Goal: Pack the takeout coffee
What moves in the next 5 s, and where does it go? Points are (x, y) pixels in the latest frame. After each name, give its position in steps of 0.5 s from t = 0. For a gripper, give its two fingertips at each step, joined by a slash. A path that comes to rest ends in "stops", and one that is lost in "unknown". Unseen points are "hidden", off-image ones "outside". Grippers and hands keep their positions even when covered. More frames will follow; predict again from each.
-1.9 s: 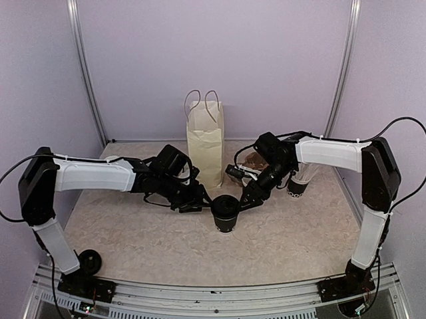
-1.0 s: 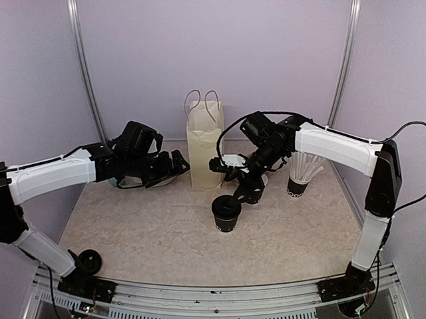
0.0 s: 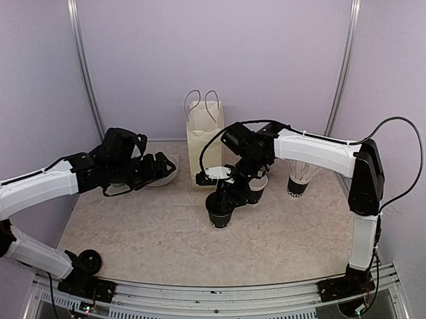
black coffee cup with lid: (220, 211) (184, 206) (172, 200) (168, 199) stops
black paper cup with white interior: (254, 187) (254, 187) (254, 187) (254, 187) (254, 187) (253, 186) (251, 188) (241, 208) (238, 220) (236, 227) (236, 227)
robot's left gripper: (154, 177)/(174, 167) (135, 173)/(153, 161) (128, 185)/(145, 172) (131, 190)/(148, 178) (136, 193)/(154, 184) (133, 202)/(152, 195) (125, 211)/(144, 204) (117, 226)/(136, 219) (101, 244)/(122, 237) (98, 258)/(119, 253) (94, 258)/(116, 248)
robot's right gripper: (222, 211)/(219, 193) (185, 208)/(183, 190) (173, 204)/(173, 186) (168, 199)/(169, 176) (216, 192)/(216, 174) (252, 190)/(254, 178) (253, 188)/(254, 188) (248, 209)/(248, 209) (246, 227)/(244, 222) (241, 218)/(239, 208) (242, 219)/(240, 209)

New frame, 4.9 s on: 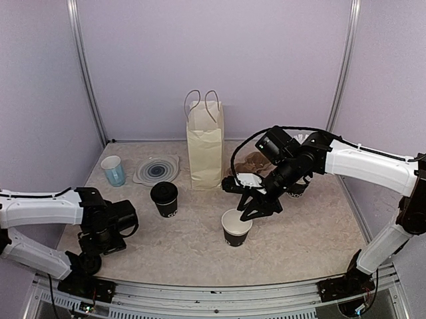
black plastic lid: (89, 262) (89, 262) (97, 262) (120, 253) (169, 210) (200, 180) (215, 171) (216, 168) (217, 168) (217, 168) (231, 174)
robot's left gripper: (93, 258)/(116, 249) (97, 263)/(114, 252) (107, 258)/(116, 253) (129, 248)/(132, 247) (186, 188)/(188, 187) (203, 170)/(204, 168) (215, 162)/(215, 161) (216, 161)/(216, 160) (217, 161)/(217, 159) (217, 160)/(217, 159) (204, 171)/(207, 160)
robot's right gripper: (242, 219)/(240, 209) (242, 218)/(240, 209) (243, 216)/(241, 207) (244, 212)/(243, 204) (245, 178)/(243, 159) (240, 174)/(235, 144) (229, 174)/(225, 146) (224, 176)/(222, 151) (222, 180)/(220, 156) (219, 178)/(218, 159) (236, 176)/(236, 157)

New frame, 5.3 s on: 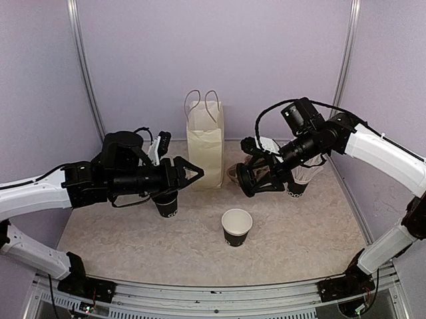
black plastic lid: (246, 179) (243, 197) (240, 210) (239, 215) (238, 218) (237, 221) stops
robot's left gripper: (187, 180)/(203, 173) (162, 184)/(193, 176) (141, 196)/(165, 180) (143, 197)/(167, 181) (141, 200)/(163, 184) (140, 206)/(163, 190) (158, 208)/(183, 198) (208, 199)/(226, 192) (229, 203)/(243, 197) (222, 208)/(240, 206) (220, 222)/(237, 221)
robot's right gripper: (252, 190)/(248, 169) (251, 211)/(245, 194) (247, 218)/(240, 200) (247, 221)/(239, 205) (245, 225)/(238, 208) (243, 230)/(236, 210) (247, 225)/(238, 200) (265, 205)/(266, 187) (261, 221)/(262, 212) (259, 222)/(259, 215) (254, 228)/(254, 222)

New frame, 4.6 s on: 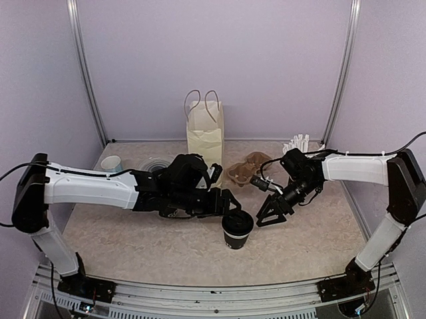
robot's left gripper: (222, 210)/(240, 208) (221, 222)/(237, 221) (223, 225)/(237, 225) (223, 226)/(237, 225) (221, 219)/(238, 220) (216, 212)/(234, 214) (204, 225)/(216, 222) (209, 226)/(219, 222) (209, 228)/(219, 225) stops
robot's right gripper: (258, 225)/(258, 218) (253, 228)/(254, 221) (251, 227)/(253, 224) (251, 227)/(253, 225) (250, 223)/(252, 218) (254, 220)/(255, 215) (250, 206)/(250, 203) (247, 211)/(248, 208) (246, 210)/(247, 207) (246, 213)/(247, 211) (246, 216)/(247, 214)

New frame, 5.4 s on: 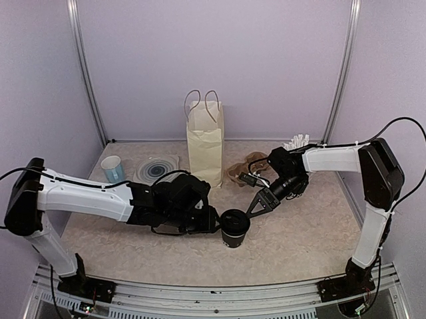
black paper cup with white interior: (234, 229) (232, 231) (232, 231) (232, 231) (232, 231) (233, 231) (233, 232) (235, 232) (239, 232) (239, 228) (270, 244)
black plastic lid: (234, 221) (232, 222) (232, 223) (232, 223) (232, 223) (233, 223) (233, 223) (236, 224) (239, 224) (239, 220) (273, 228)
robot's left gripper: (210, 229)/(221, 228) (208, 224)/(220, 224) (202, 218)/(216, 221) (194, 225)/(209, 225) (202, 235)/(215, 231) (208, 236)/(220, 231) (210, 237)/(222, 233) (214, 238)/(226, 233) (225, 241)/(238, 239) (217, 233)/(231, 232) (200, 223)/(216, 223)
robot's right gripper: (247, 218)/(248, 217) (248, 219)/(250, 218) (251, 226)/(252, 223) (251, 210)/(251, 203) (246, 210)/(247, 206) (245, 212)/(245, 209) (244, 215)/(244, 212) (243, 215)/(243, 213) (243, 215)/(244, 213) (246, 211)/(248, 208) (251, 213)/(253, 209)

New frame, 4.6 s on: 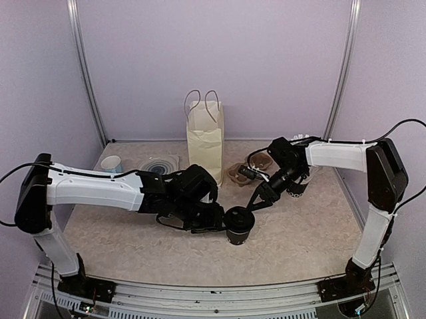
black paper cup with white interior: (238, 227) (279, 248) (330, 245) (363, 251) hidden (366, 243) (372, 236) stops
black plastic lid: (239, 218) (282, 231) (331, 227) (369, 239) hidden (382, 241) (381, 244) stops
robot's left gripper: (213, 229)/(227, 228) (200, 221)/(216, 221) (203, 220)/(226, 223) (207, 220)/(230, 225) (216, 218)/(238, 226) (211, 210)/(231, 218) (211, 208)/(230, 215) (213, 207)/(232, 214) (213, 207)/(232, 214) (213, 206)/(231, 213) (213, 204)/(229, 211)
robot's right gripper: (248, 210)/(250, 207) (252, 212)/(254, 207) (275, 201)/(276, 189) (331, 212)/(334, 198) (362, 221)/(367, 201) (365, 245)/(368, 223) (366, 241)/(368, 217) (366, 242)/(370, 218) (367, 246)/(378, 225) (369, 246)/(385, 229) (368, 251)/(384, 238)

